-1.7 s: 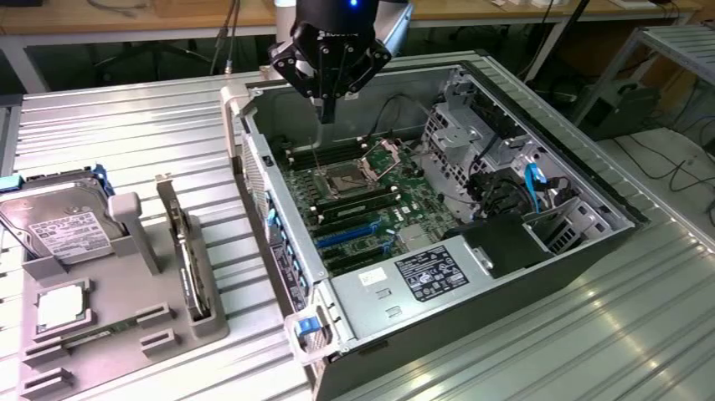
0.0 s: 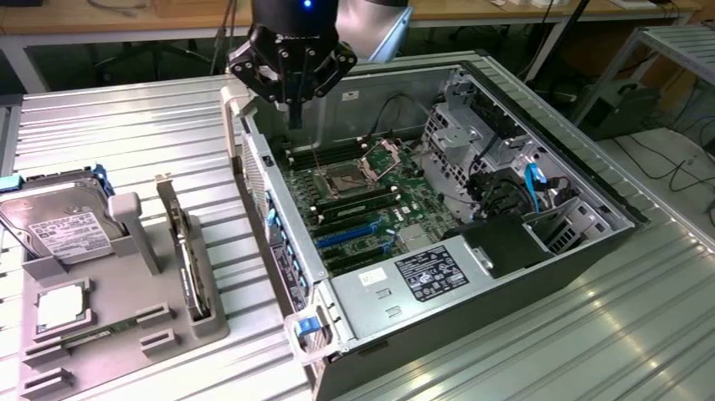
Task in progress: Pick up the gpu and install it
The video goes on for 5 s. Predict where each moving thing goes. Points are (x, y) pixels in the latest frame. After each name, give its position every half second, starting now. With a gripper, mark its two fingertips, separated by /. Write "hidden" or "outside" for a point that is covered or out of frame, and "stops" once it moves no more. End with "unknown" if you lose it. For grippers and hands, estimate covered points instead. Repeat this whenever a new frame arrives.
gripper: (294, 123)/(294, 123) (280, 125)/(279, 125) (264, 128)/(264, 128) (248, 131)/(248, 131) (228, 134)/(228, 134) (211, 137)/(210, 137) (192, 140)/(192, 140) (172, 144)/(172, 144) (153, 147)/(152, 147) (143, 149)/(143, 149) (143, 149)/(143, 149)

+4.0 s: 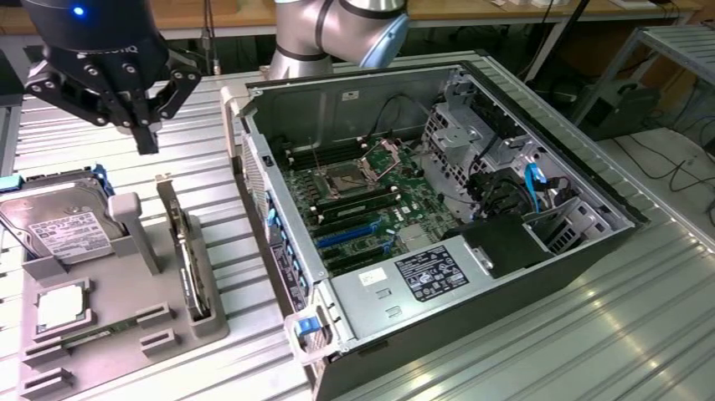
gripper: (153, 147)/(152, 147) (143, 149)/(143, 149) (143, 149)/(143, 149) (147, 149)/(140, 150) (157, 147)/(129, 151) (171, 153)/(115, 161) (172, 161)/(115, 171) (174, 166)/(117, 176) (176, 172)/(120, 183) (178, 179)/(123, 189) (180, 185)/(127, 196)

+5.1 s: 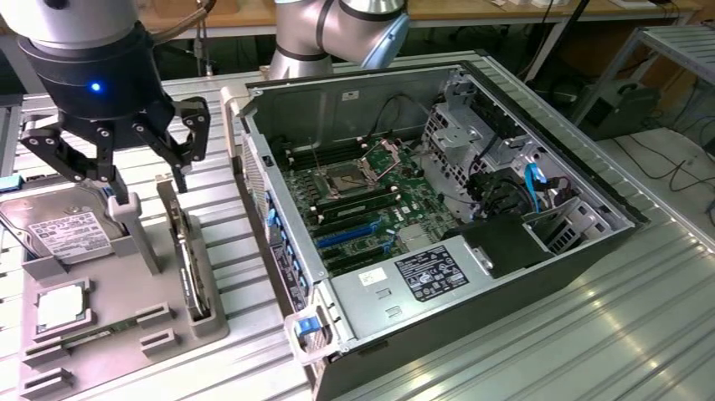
gripper: (181, 187)/(128, 198) (183, 192)/(131, 203) (184, 197)/(134, 208) (186, 201)/(136, 212) (188, 207)/(138, 218) (190, 218)/(141, 229) (193, 226)/(144, 238) (195, 236)/(147, 248) (199, 240)/(151, 252) (202, 244)/(156, 256) (204, 248)/(159, 260)

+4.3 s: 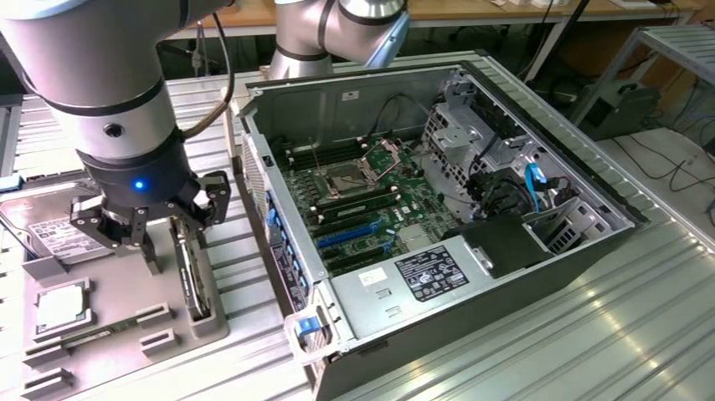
gripper: (202, 242)/(155, 254) (204, 246)/(158, 258) (206, 253)/(160, 265) (210, 257)/(166, 269) (213, 261)/(170, 272) (214, 262)/(171, 274) (211, 264)/(174, 274) (206, 266)/(181, 273) stops

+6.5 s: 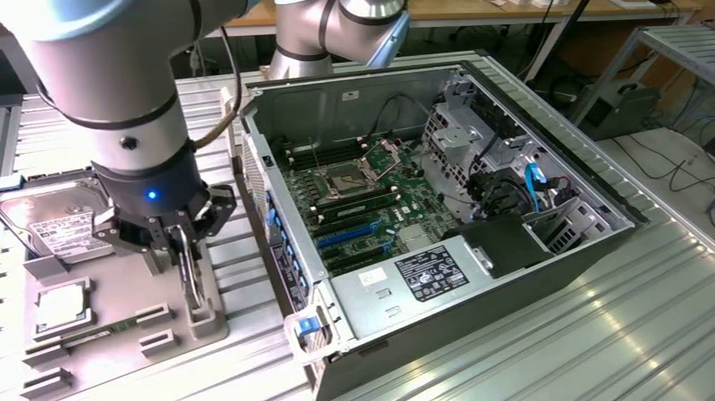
graphics card: (181, 247) (177, 238) (173, 229) (169, 218) (165, 207) (160, 195) (156, 182) (151, 168) (153, 160) (164, 157) (178, 154)
gripper: (196, 255)/(181, 259) (193, 245)/(177, 249) (189, 234)/(172, 238) (185, 223)/(168, 227) (180, 210)/(162, 214) (175, 196)/(156, 200) (170, 179)/(150, 183) (164, 162)/(142, 166) (160, 150)/(138, 154) (176, 148)/(154, 151) (191, 145)/(170, 149)

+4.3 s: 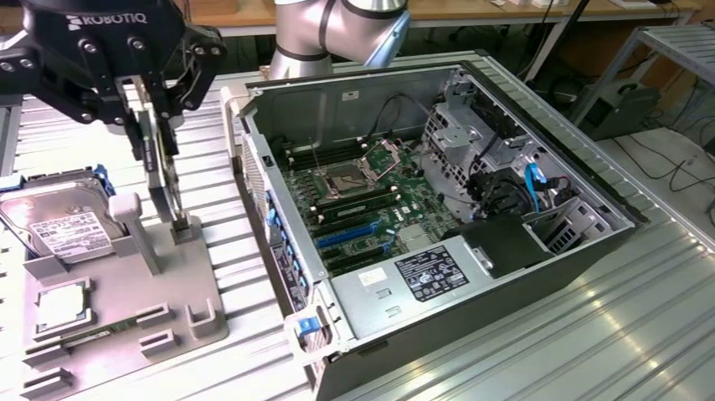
graphics card: (156, 158) (173, 155) (188, 152) (209, 149) (221, 146) (232, 144) (243, 143) (257, 140) (282, 138) (302, 135) (313, 134)
gripper: (169, 149)/(147, 152) (186, 146)/(164, 150) (200, 144)/(179, 147) (215, 141)/(195, 145) (229, 139)/(209, 142) (239, 137)/(220, 141) (250, 136)/(231, 139) (262, 134)/(244, 137) (277, 131)/(259, 134) (304, 128)/(287, 131) (315, 128)/(298, 131)

